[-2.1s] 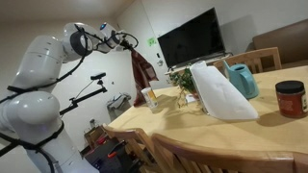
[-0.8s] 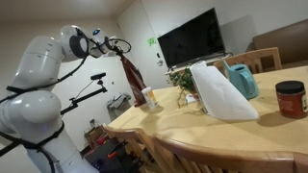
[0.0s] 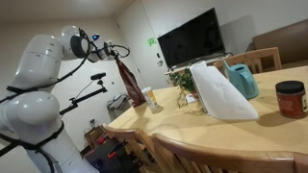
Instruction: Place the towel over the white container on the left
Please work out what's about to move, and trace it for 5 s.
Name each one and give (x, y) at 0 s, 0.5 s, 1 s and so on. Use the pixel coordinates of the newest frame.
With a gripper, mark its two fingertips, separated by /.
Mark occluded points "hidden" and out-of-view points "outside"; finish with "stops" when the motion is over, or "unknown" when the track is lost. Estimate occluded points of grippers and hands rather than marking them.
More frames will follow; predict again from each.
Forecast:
dark red patterned towel: (132, 84) (133, 86) (135, 88) (138, 88) (141, 87) (143, 87) (143, 88) (145, 88) (148, 89) (151, 90) (151, 90)
gripper: (117, 59)/(116, 59) (120, 61)/(119, 61) (126, 67)/(126, 67) (133, 69)/(133, 68) (142, 66)/(142, 66) (143, 66)/(143, 66) (143, 68)/(143, 68) (144, 69)/(144, 69) (153, 68)/(153, 68) (154, 71)/(154, 71) (151, 72)/(151, 72)

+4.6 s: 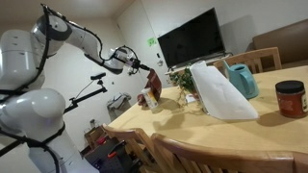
dark red patterned towel: (151, 90) (151, 90) (148, 88) (145, 87) (144, 87) (143, 88) (146, 89) (148, 91) (150, 93) (150, 94) (151, 98)
gripper: (153, 71)/(153, 71) (150, 72)/(150, 72) (142, 69)/(142, 69) (139, 68)/(138, 68) (135, 69)/(135, 69) (133, 70)/(133, 70) (141, 72)/(141, 72) (147, 74)/(147, 74) (154, 79)/(154, 79) (155, 81)/(155, 80) (154, 83)/(153, 82)

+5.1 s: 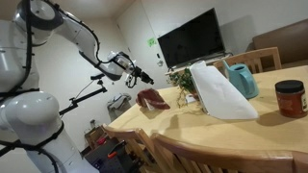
gripper: (153, 83)/(152, 81) (150, 81)/(147, 78) (145, 78)/(141, 76) (144, 78)/(139, 73) (144, 85)/(139, 78) (145, 85)/(141, 79) (143, 86)/(140, 82) (141, 87)/(139, 84) (141, 92)/(139, 86) (141, 95)/(139, 89) (141, 95)/(139, 89)

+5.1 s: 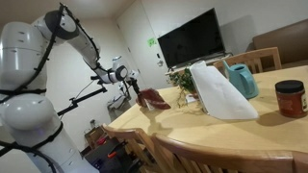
gripper: (141, 95)/(139, 89) (142, 94)/(140, 90) (142, 92)/(142, 91) (143, 92)/(143, 91) (145, 91)/(145, 91) (147, 92)/(147, 91) (147, 92)/(147, 91) (146, 91)/(146, 91) (144, 92)/(144, 91) (145, 92)/(144, 91) (147, 95)/(145, 90)

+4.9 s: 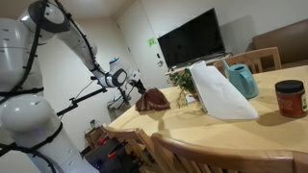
gripper: (147, 94)/(146, 90) (147, 96)/(145, 89) (147, 96)/(144, 90) (144, 97)/(140, 91) (142, 101)/(138, 96) (143, 105)/(138, 100) (147, 109)/(143, 104) (147, 109)/(144, 104) (148, 111)/(144, 106) (148, 113)/(145, 109) (149, 113)/(146, 108)

